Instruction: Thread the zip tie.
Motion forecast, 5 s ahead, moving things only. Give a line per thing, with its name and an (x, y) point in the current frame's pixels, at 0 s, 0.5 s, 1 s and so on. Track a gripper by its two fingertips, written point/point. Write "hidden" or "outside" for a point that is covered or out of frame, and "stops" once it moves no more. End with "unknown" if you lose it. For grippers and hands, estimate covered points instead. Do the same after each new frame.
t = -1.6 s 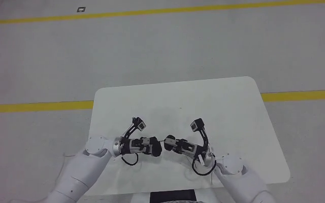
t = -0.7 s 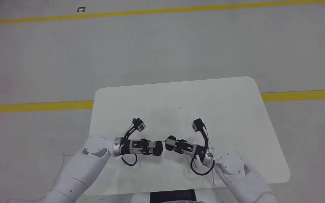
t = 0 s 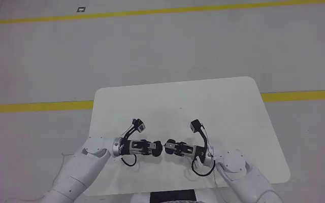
black zip tie: (161, 146) (161, 146) (161, 147) (161, 147) (160, 148) (159, 147) (158, 146) (157, 145) (159, 142) (158, 139) (157, 139)
robot's left gripper: (162, 148)/(161, 147) (162, 148)/(162, 147) (163, 149)/(162, 148) (163, 149)/(163, 148) (161, 148)/(161, 148) (161, 150)/(161, 149) (160, 141)/(160, 141) (158, 145)/(158, 145) (161, 142)/(161, 142) (159, 139)/(159, 139) (159, 139)/(159, 139)
robot's right gripper: (164, 145)/(165, 145) (164, 147)/(164, 147) (163, 148)/(163, 148) (163, 149)/(163, 149) (164, 145)/(164, 146) (176, 134)/(175, 141) (176, 134)/(175, 141) (176, 134)/(175, 141) (176, 134)/(175, 141) (176, 134)/(175, 141) (175, 134)/(182, 135)

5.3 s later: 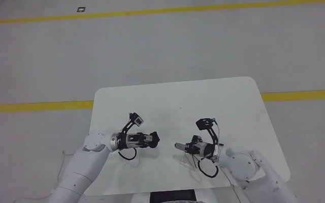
robot's right gripper: (175, 145)/(193, 140) (175, 149)/(196, 142) (175, 163)/(198, 148) (176, 165)/(200, 149) (174, 166)/(198, 149) (175, 166)/(198, 149) (177, 162)/(200, 147) (185, 158)/(195, 151) (186, 158)/(195, 152) (184, 160)/(193, 154) (185, 159)/(191, 155)

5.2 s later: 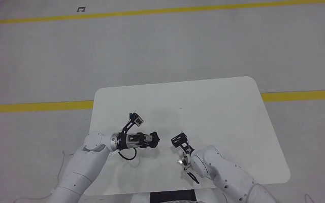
black zip tie: hidden hidden hidden hidden hidden hidden hidden (180, 152) (180, 152) (180, 141) (181, 133)
robot's right gripper: (185, 159)/(190, 156) (185, 159)/(188, 157) (185, 159)/(186, 159) (184, 160)/(187, 158) (184, 160)/(187, 158) (186, 158)/(186, 157) (185, 156)/(185, 156) (181, 150)/(181, 150) (179, 148)/(179, 148) (176, 138)/(177, 138) (183, 128)/(183, 128)

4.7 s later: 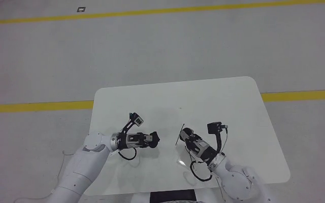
black zip tie: (180, 134) (182, 131) (182, 131) (181, 131) (180, 131) (177, 131) (172, 134) (172, 130) (170, 128) stops
robot's right gripper: (180, 131)/(180, 131) (183, 128)/(183, 128) (183, 128)/(183, 128) (183, 128)/(183, 128) (183, 128)/(183, 128) (178, 128)/(178, 128) (173, 131)/(173, 131) (172, 128)/(173, 128) (171, 126)/(172, 126) stops

